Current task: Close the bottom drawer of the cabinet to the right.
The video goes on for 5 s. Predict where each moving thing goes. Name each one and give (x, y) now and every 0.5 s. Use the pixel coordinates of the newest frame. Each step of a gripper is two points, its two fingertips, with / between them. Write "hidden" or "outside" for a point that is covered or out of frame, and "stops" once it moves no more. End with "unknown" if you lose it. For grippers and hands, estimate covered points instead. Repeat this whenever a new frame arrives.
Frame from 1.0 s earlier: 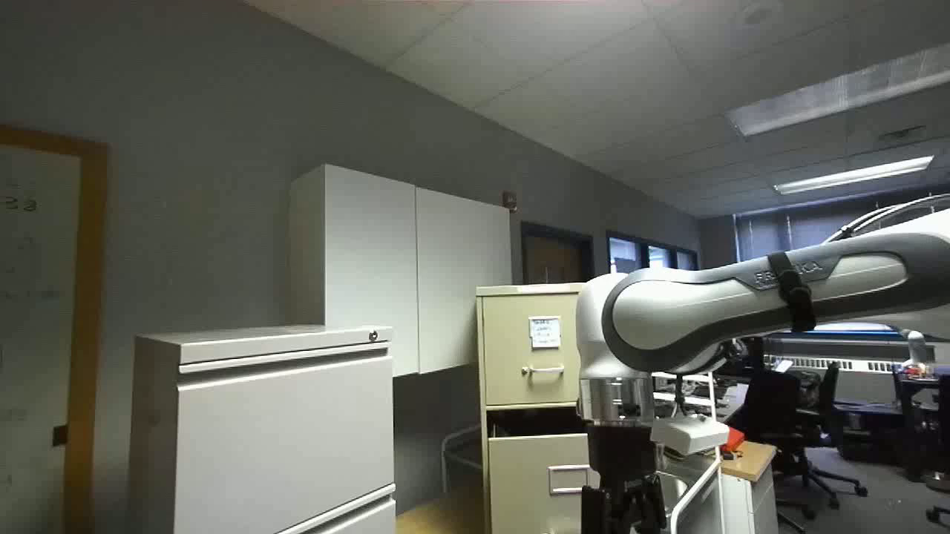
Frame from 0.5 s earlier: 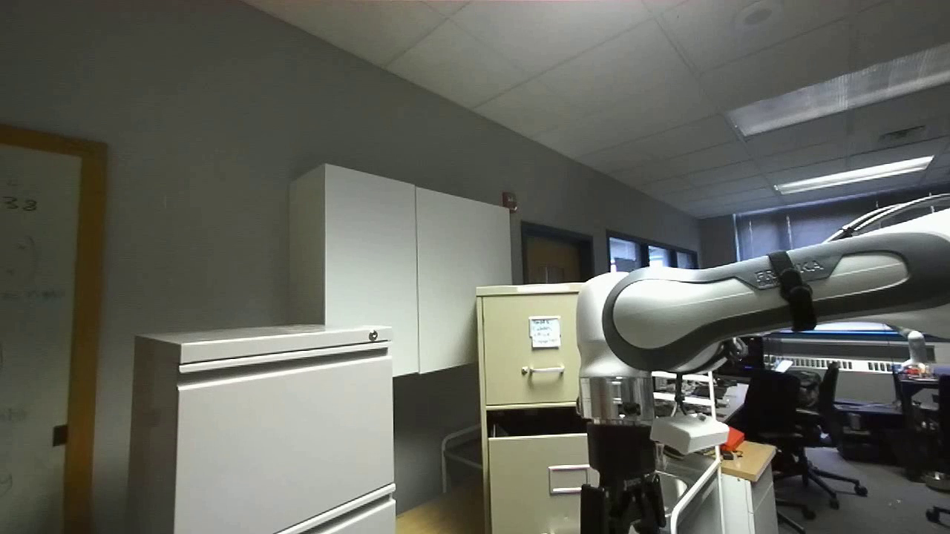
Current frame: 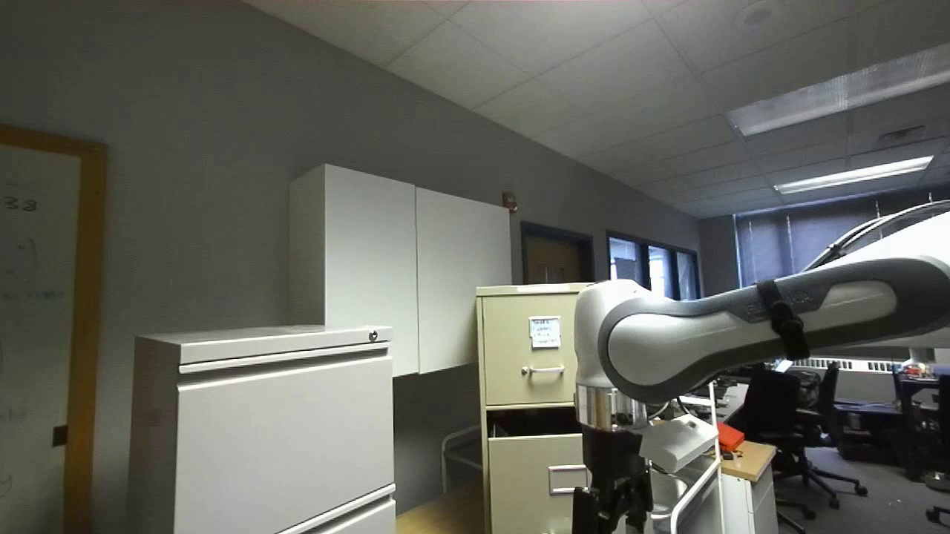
gripper: outside (583, 517)/outside (544, 510)/(543, 514) (520, 468)/(519, 469) (505, 431)/(505, 432) (504, 429)/(504, 430) (498, 433)/(497, 433) (489, 469)/(489, 469) (536, 453)/(536, 453) (547, 460)/(546, 462) (543, 447)/(542, 448)

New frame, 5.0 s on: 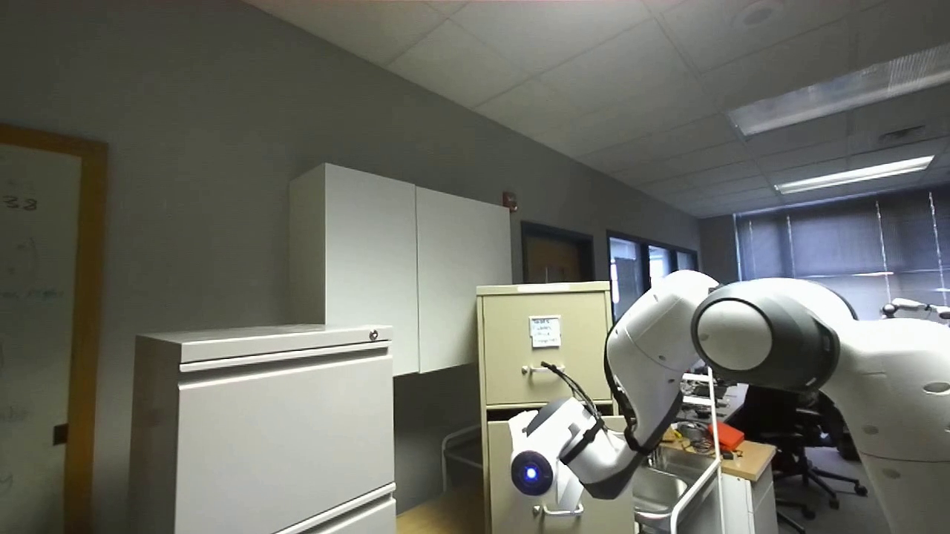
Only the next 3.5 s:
gripper: (543, 447)/(542, 448) (545, 430)/(545, 431) (559, 397)/(559, 398) (549, 406)/(548, 406) (521, 407)/(521, 407) (479, 453)/(479, 453) (503, 471)/(502, 471) (516, 472)/(515, 473)

